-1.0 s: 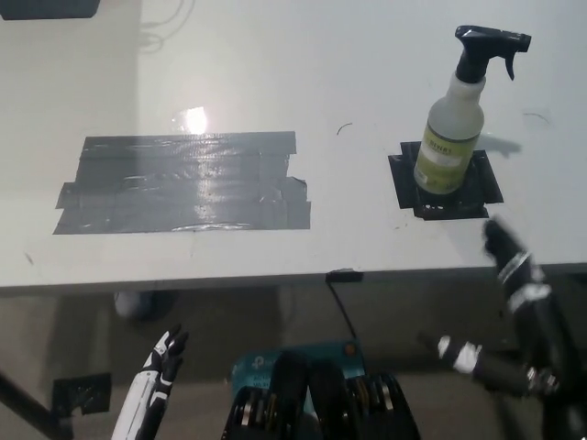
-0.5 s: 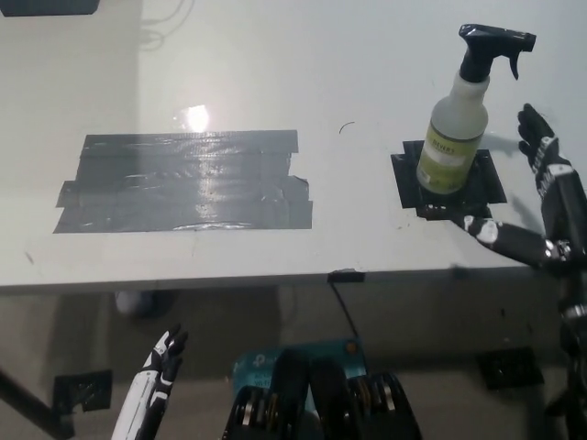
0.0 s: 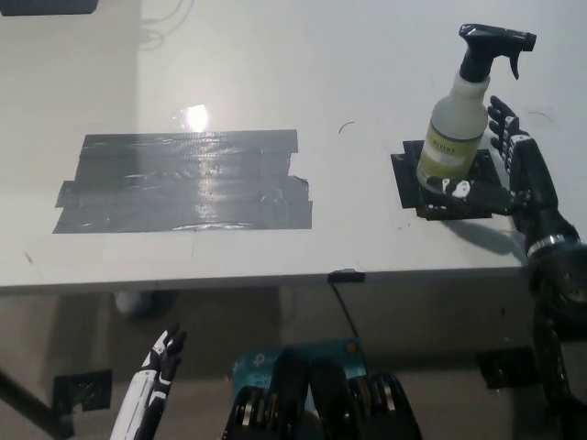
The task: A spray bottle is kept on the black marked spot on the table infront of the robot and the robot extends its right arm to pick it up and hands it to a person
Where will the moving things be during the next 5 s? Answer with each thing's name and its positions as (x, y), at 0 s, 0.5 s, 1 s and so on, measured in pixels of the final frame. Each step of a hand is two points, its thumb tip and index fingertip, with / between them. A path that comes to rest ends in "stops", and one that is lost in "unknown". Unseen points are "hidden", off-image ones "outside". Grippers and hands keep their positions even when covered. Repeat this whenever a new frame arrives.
spray bottle with green label: (460, 114) (460, 114) (457, 111) (465, 98) (444, 84) (364, 77) (316, 128) (309, 119) (273, 11) hidden hidden
right robot hand: (428, 181)/(493, 97) (419, 172)/(488, 109) (413, 159)/(481, 121) (416, 129)/(480, 128) (395, 117)/(463, 115) (317, 111)/(387, 106) (275, 163)/(338, 162) (273, 156)/(334, 155) (321, 168)/(349, 113) (423, 271)/(468, 176) (442, 367)/(492, 273)
human hand: outside outside outside outside outside outside (342, 12)/(368, 69) (336, 24)/(359, 69) outside outside outside

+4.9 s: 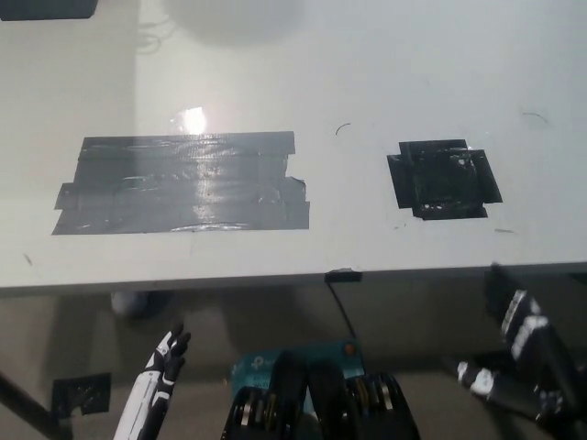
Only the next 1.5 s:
right robot hand: (445, 363)/(495, 266) (431, 384)/(478, 301) (421, 395)/(465, 320) (419, 394)/(461, 318)

